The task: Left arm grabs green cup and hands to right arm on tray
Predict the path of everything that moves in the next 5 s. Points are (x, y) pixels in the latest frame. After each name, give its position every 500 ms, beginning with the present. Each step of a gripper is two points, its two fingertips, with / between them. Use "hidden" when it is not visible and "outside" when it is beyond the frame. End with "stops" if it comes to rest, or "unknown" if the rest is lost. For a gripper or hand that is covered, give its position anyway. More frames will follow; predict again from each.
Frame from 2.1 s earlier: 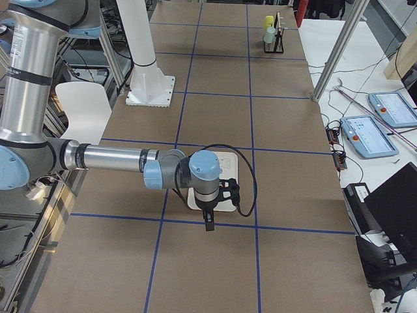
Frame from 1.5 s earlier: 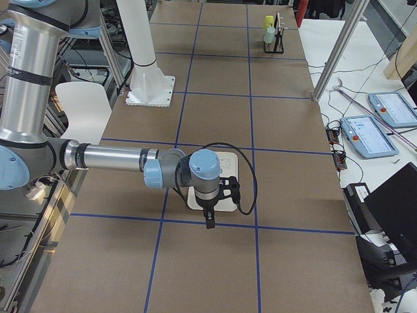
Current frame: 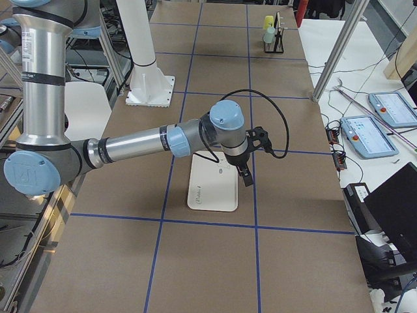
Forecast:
robot's left gripper: outside outside (268, 5)/(264, 10) (271, 16)/(268, 22) (271, 22)/(269, 29) (271, 25)/(269, 34) (270, 28)/(268, 38) stops

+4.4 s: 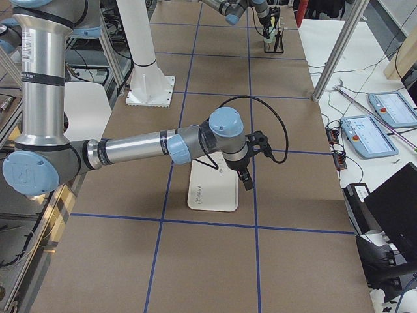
pale green cup: (269, 35) (270, 34) (271, 33) (272, 29) (271, 21) (270, 13) (264, 14) (257, 16) (249, 17) (237, 17) (226, 17)
robot's left gripper: (270, 29)/(268, 40) (271, 28)/(268, 39) (271, 30)/(269, 37) (274, 25)/(272, 32) (273, 12)/(271, 18) (269, 7)/(268, 12) (267, 13)/(268, 15) (259, 20)/(259, 18) (246, 20)/(247, 13) (233, 19)/(234, 10) (224, 21)/(225, 12)
robot's right gripper: (239, 167)/(248, 187) (239, 167)/(248, 187) (239, 167)/(248, 187) (239, 167)/(248, 187) (239, 167)/(248, 187) (241, 154)/(249, 174) (246, 121)/(251, 141) (249, 84)/(252, 104) (240, 50)/(242, 71) (222, 18)/(225, 37) (218, 7)/(220, 26)

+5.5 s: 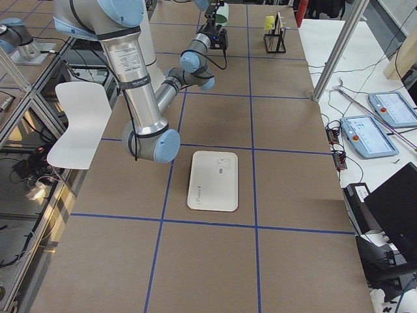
pale green cup: (222, 14) (222, 14) (222, 13) (221, 13) (221, 12) (222, 14) (224, 17) (229, 24) (245, 44) (261, 64) (257, 88)
robot's left gripper: (220, 19)/(221, 9) (219, 19)/(220, 9) (219, 19)/(220, 9) (219, 19)/(220, 9) (218, 18)/(219, 8) (218, 18)/(219, 6) (218, 18)/(219, 4) (221, 19)/(220, 5) (226, 26)/(226, 14) (238, 39)/(238, 34) (249, 37)/(248, 40)
robot's right gripper: (218, 7)/(220, 25) (218, 4)/(220, 22) (218, 4)/(220, 20) (219, 7)/(220, 15) (220, 7)/(220, 14) (220, 9)/(220, 10) (219, 8)/(220, 9) (228, 19)/(228, 19) (249, 40)/(249, 40) (266, 58)/(266, 59) (264, 80)/(264, 81)

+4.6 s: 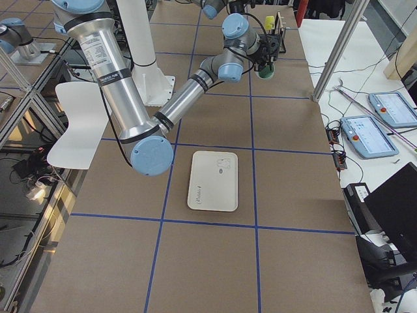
pale green cup: (265, 70) (254, 95) (243, 119) (234, 141) (232, 149) (231, 156) (229, 162) (227, 166) stops
robot's left gripper: (241, 41)/(241, 38) (251, 33)/(249, 38) (252, 10)/(247, 18) (243, 3)/(240, 11) (233, 0)/(231, 7) outside/(226, 1) stops
robot's right gripper: (268, 64)/(267, 64) (261, 88)/(261, 89) (245, 116)/(245, 116) (233, 135)/(233, 136) (231, 146)/(231, 147) (230, 153)/(230, 154) (229, 159)/(229, 160) (228, 158)/(228, 163) (230, 147)/(230, 161) (238, 145)/(240, 161) (240, 160)/(245, 178)

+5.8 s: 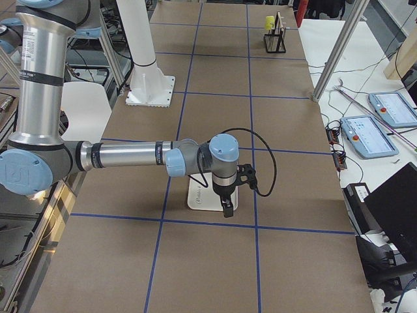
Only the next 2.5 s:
robot's right gripper: (221, 194)/(227, 215) (220, 199)/(225, 219) (218, 200)/(223, 221) stops

